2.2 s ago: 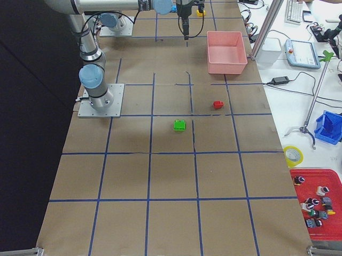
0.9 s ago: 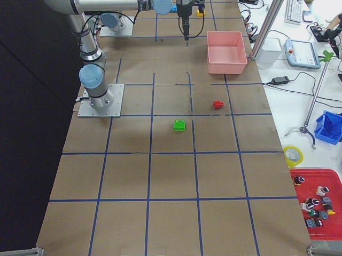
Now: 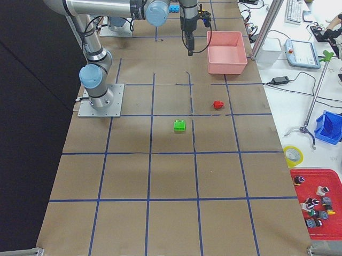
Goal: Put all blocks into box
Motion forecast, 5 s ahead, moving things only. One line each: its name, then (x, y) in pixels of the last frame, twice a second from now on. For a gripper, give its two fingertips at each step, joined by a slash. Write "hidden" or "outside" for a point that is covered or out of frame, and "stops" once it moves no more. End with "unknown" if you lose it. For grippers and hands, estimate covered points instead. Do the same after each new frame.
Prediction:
green block: (180, 125) (180, 125) (180, 125) (180, 125) (180, 125) (180, 125) (180, 125) (180, 126) (180, 125) (181, 121) (182, 116)
robot's left gripper: outside outside outside outside (178, 1)/(177, 5) (177, 6)/(176, 11) (178, 9)/(177, 14) (178, 10)/(177, 15) (178, 12)/(177, 15) (179, 9)/(178, 12) outside
robot's right gripper: (188, 48)/(191, 58) (187, 67)/(188, 79) (182, 83)/(182, 95) (180, 96)/(179, 108) (181, 106)/(180, 119) (180, 114)/(179, 127) (180, 118)/(179, 131) (179, 119)/(178, 132) (179, 120)/(178, 132) (178, 122)/(178, 131) (179, 115)/(179, 124)

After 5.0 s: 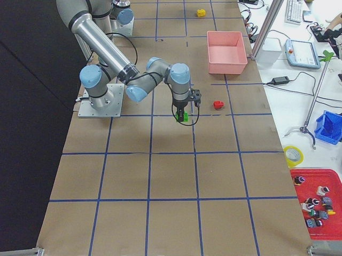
green block: (182, 116) (196, 88) (211, 60) (218, 53) (221, 59) hidden hidden hidden hidden hidden (221, 60)
blue block: hidden hidden hidden hidden (219, 6) (221, 16) (223, 27) (225, 37) (222, 47) stops
robot's left gripper: outside outside outside outside (222, 8)/(224, 12) (223, 11)/(225, 15) (225, 21)/(228, 25) (227, 38)/(230, 42) (227, 39)/(231, 44) (228, 17)/(233, 23) outside
robot's right gripper: (179, 115)/(179, 124) (193, 82)/(196, 91) (207, 47)/(212, 55) (220, 36)/(227, 42) (220, 33)/(230, 41) (218, 38)/(229, 47) (212, 62)/(221, 72) (208, 81)/(211, 92) (213, 92)/(215, 103) (215, 98)/(217, 109) (214, 101)/(215, 110)

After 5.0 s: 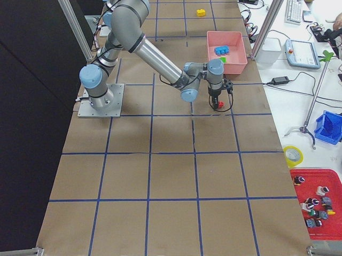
red block: (218, 105) (219, 91) (221, 78) (226, 57) (235, 30) (236, 56) (236, 61) stops
yellow block: (201, 13) (201, 13) (201, 13) (201, 13) (201, 13) (201, 13) hidden hidden hidden hidden (220, 16)
robot's left gripper: outside outside outside (201, 6)/(204, 11) (200, 11)/(204, 15) (200, 13)/(203, 17) (201, 11)/(204, 14) outside outside outside/(212, 1) (222, 18)/(222, 22)
robot's right gripper: (214, 101)/(215, 110) (214, 103)/(215, 107) (216, 90)/(217, 94) (219, 50)/(221, 54) (230, 33)/(233, 36) (229, 32)/(236, 37) (226, 30)/(237, 38) (217, 31)/(226, 40) (193, 27)/(201, 37) (173, 26)/(176, 36) (168, 32)/(169, 41)

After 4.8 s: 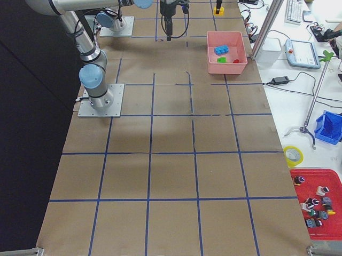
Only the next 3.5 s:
yellow block: (219, 11) (222, 24) (226, 38) (227, 44) stops
robot's left gripper: (219, 11)/(218, 15) (228, 29)/(228, 34) (229, 36)/(229, 41) (229, 25)/(228, 32) (217, 3)/(215, 9) outside outside outside

